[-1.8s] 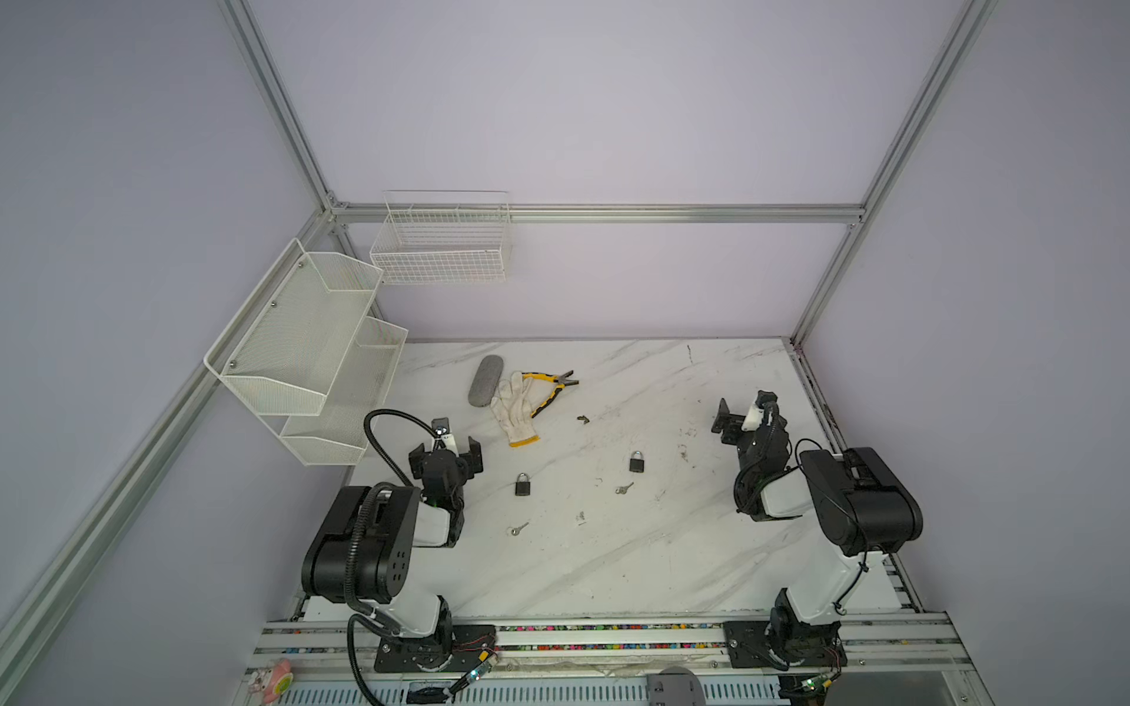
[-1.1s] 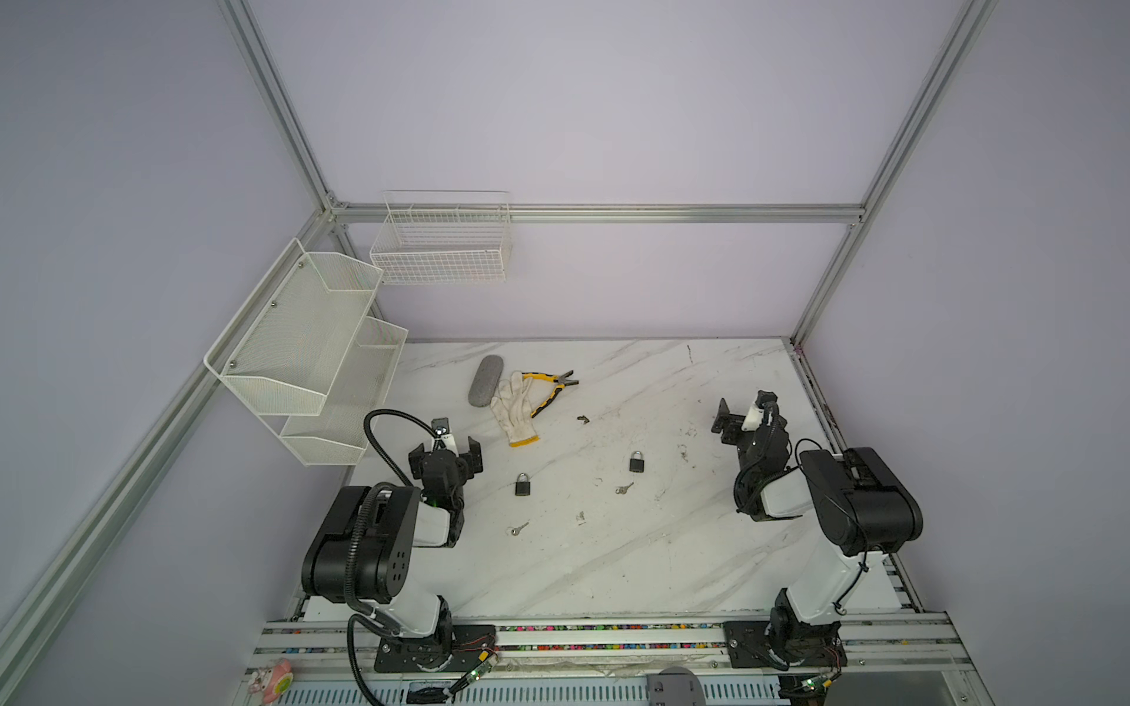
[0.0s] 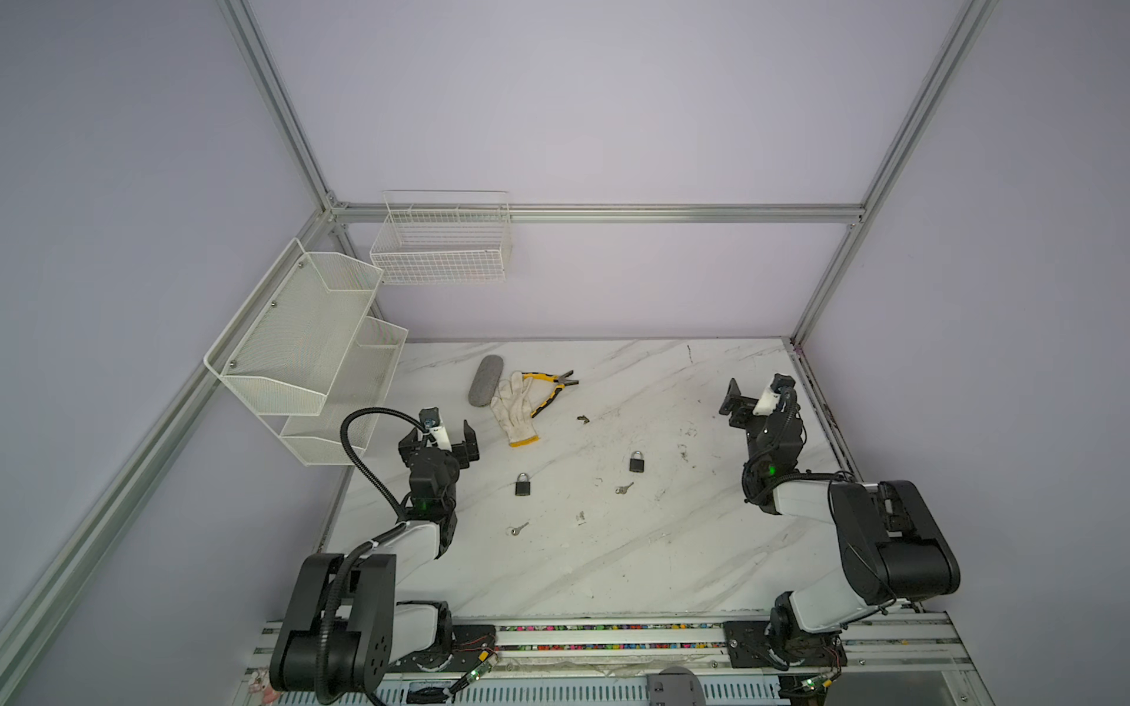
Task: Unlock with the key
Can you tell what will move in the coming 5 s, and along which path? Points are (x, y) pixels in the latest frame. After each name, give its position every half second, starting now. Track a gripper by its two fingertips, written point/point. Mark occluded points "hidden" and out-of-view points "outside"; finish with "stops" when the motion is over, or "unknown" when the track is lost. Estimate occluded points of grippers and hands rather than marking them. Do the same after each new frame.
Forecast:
robot's left gripper: (418, 429)/(464, 423) (422, 436)/(465, 420) (440, 444)/(477, 424) (484, 457)/(521, 444) (508, 468)/(545, 459) (510, 472)/(548, 461) (508, 472)/(546, 460) (512, 475)/(548, 461) (517, 478)/(553, 465) stops
robot's right gripper: (733, 381)/(776, 389) (733, 372)/(765, 393) (693, 380)/(724, 398) (620, 438)/(656, 443) (602, 477)/(640, 481) (599, 490)/(638, 494) (575, 483)/(613, 481) (590, 489)/(620, 483) (597, 498)/(620, 489) (601, 494)/(617, 487) (606, 494)/(615, 490)

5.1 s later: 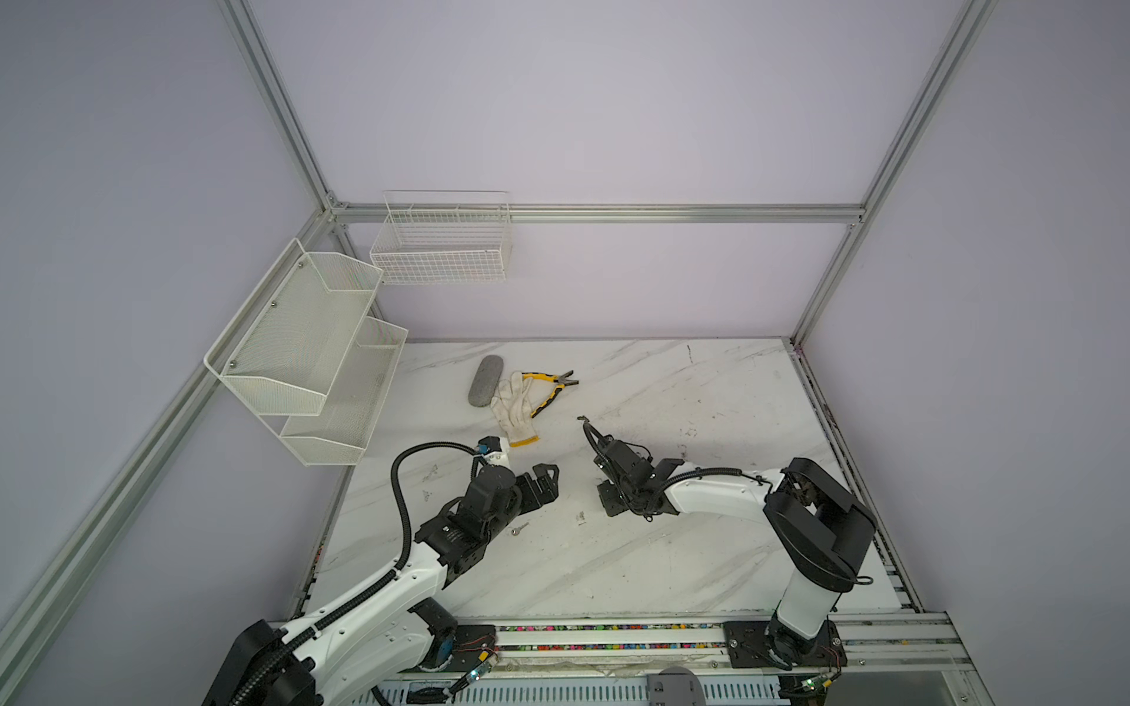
robot's left gripper: (520, 482)/(557, 469) (520, 482)/(557, 468) (525, 476)/(556, 456) (543, 464)/(562, 434) (559, 448)/(571, 414) (569, 439)/(575, 403) (572, 430)/(574, 396) (569, 425)/(569, 398) (565, 423)/(565, 401) (566, 420)/(566, 410) (566, 419)/(566, 418)
robot's right gripper: (608, 494)/(616, 491) (611, 491)/(613, 490) (605, 479)/(607, 479) (590, 450)/(592, 450) (575, 433)/(577, 432) (560, 423)/(562, 423) (561, 425)/(562, 424) (565, 424)/(567, 423) (569, 422)/(571, 421) stops

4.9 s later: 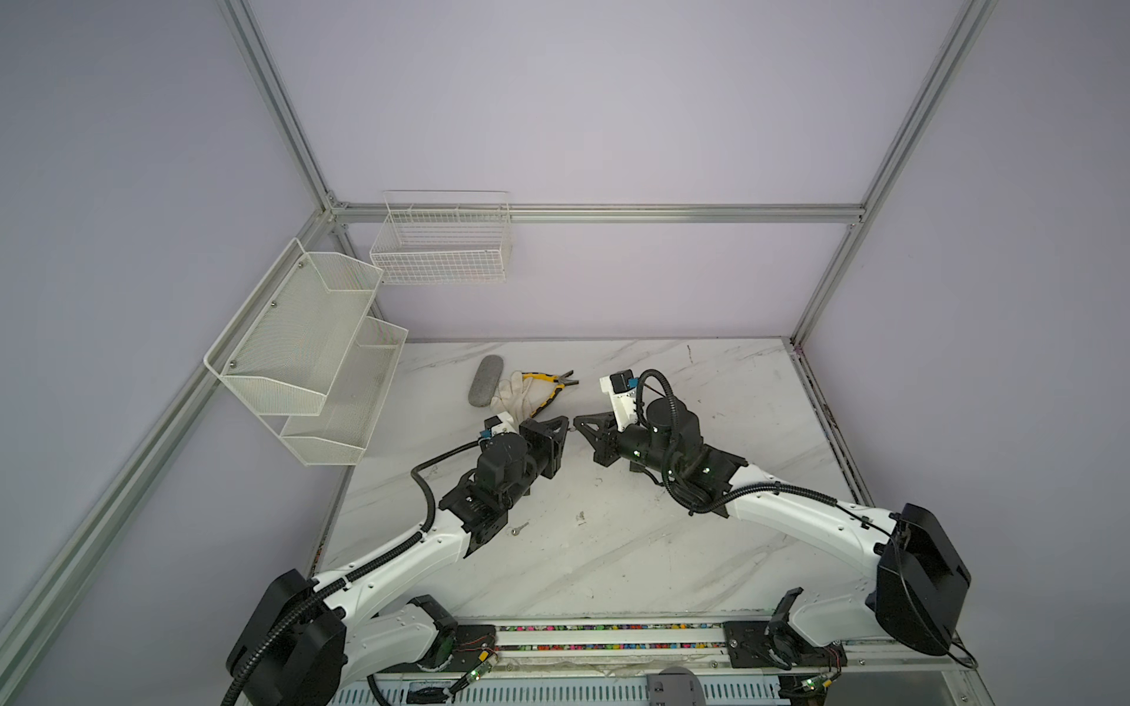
small silver key: (570, 420) (570, 420) (580, 415) (588, 411) (590, 410) (592, 410) (593, 408) (593, 408) (616, 405) (637, 412) (656, 422)
robot's left gripper: (566, 421)/(566, 417) (564, 420)/(564, 419) (567, 413)/(568, 412) (587, 404)/(588, 404) (594, 400)/(595, 400) (598, 396)/(598, 396) (599, 397)/(600, 397) (599, 395)/(600, 396) (583, 389)/(601, 392) (584, 430)/(616, 427) (619, 447)/(652, 453)
robot's right gripper: (574, 422)/(575, 421) (572, 427)/(580, 423) (592, 415)/(601, 413) (587, 418)/(593, 417) (592, 424)/(595, 423) (591, 421)/(592, 421) (592, 420)/(592, 419) (592, 418)/(593, 418) (617, 414)/(618, 415) (654, 427)/(655, 427) (678, 437)/(680, 438)

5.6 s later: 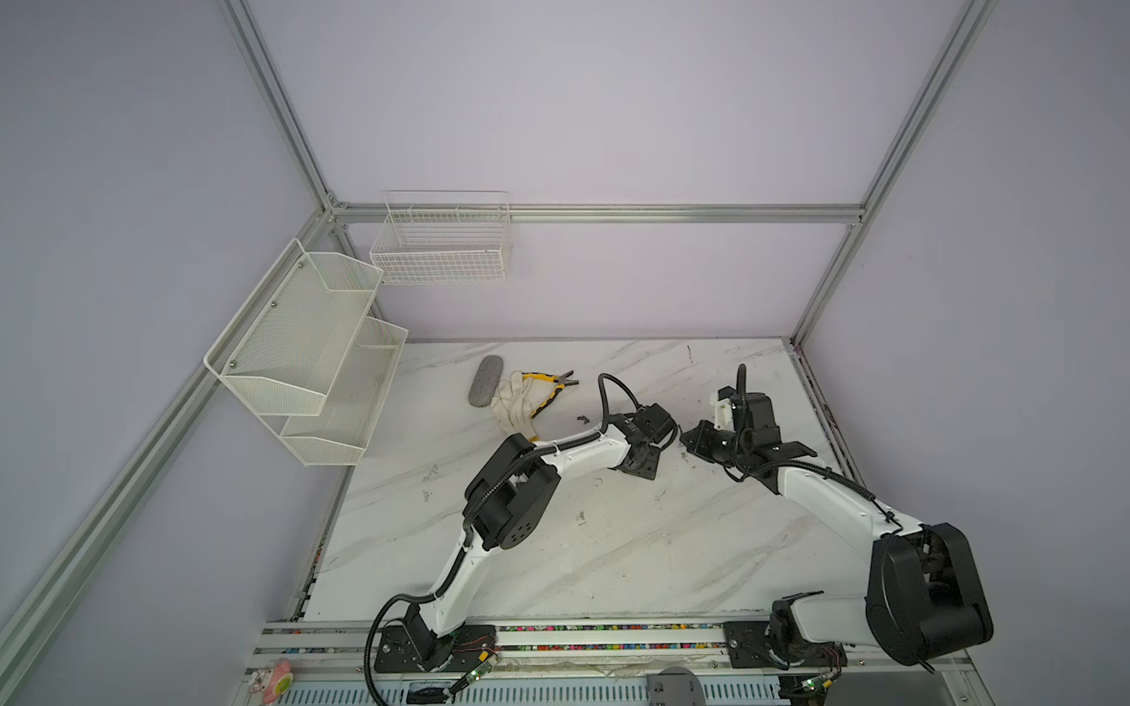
small silver key: (680, 434) (677, 436) (674, 437) (671, 439) (665, 443) (655, 447) (650, 452) (650, 452) (650, 452) (650, 452) (638, 457)
robot's left gripper: (623, 460)/(648, 467) (623, 460)/(644, 465) (616, 462)/(630, 465) (591, 461)/(605, 462) (590, 465)/(604, 465) (584, 472)/(603, 472) (585, 472)/(603, 472) (585, 471)/(603, 471) (586, 470)/(602, 470) (588, 469)/(601, 468) (586, 461)/(598, 459)
robot's right gripper: (682, 438)/(684, 438) (681, 438)/(683, 439) (678, 441)/(680, 441) (673, 447)/(675, 448) (668, 449)/(669, 450) (656, 453)/(658, 454) (654, 459)/(655, 460) (653, 458)/(655, 459) (653, 458)/(655, 459) (653, 458)/(654, 459) (641, 463)/(643, 463)

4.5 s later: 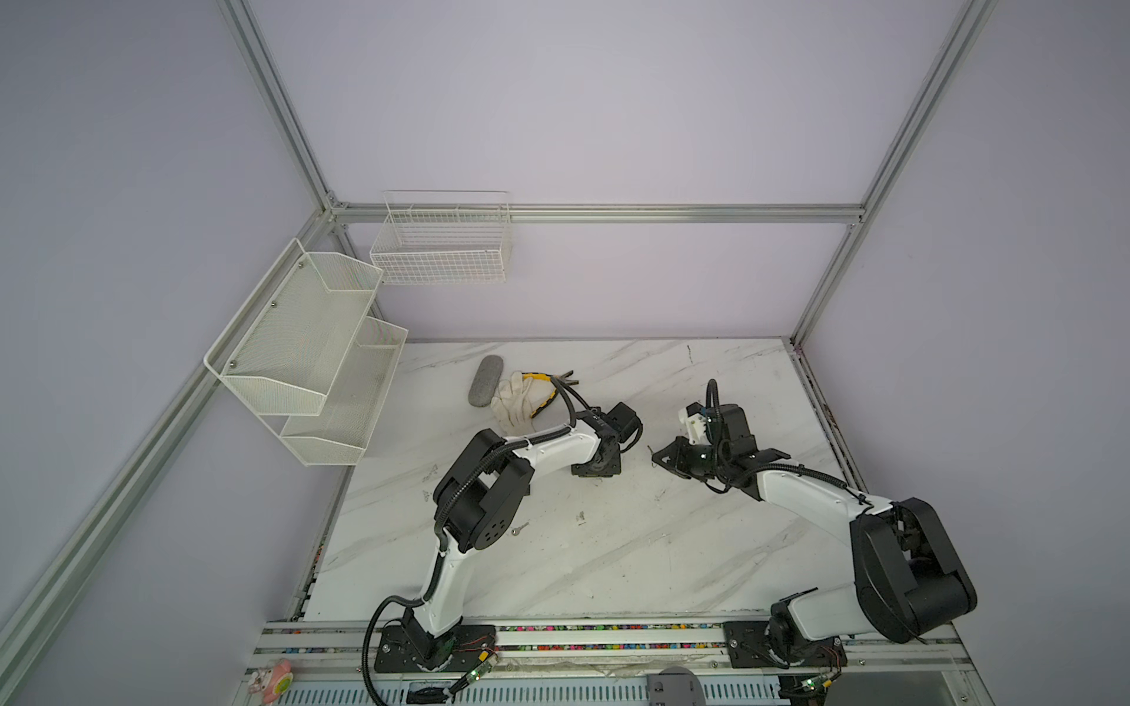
small silver key: (650, 452) (638, 457) (615, 461) (595, 463) (596, 456) (597, 451) stops
robot's left gripper: (588, 469)/(601, 468) (586, 461)/(598, 459) (582, 439)/(593, 433) stops
robot's right gripper: (653, 458)/(654, 459) (641, 462)/(643, 463) (616, 473)/(617, 474) (599, 468)/(600, 468) (597, 461)/(598, 461) (598, 456)/(600, 457) stops

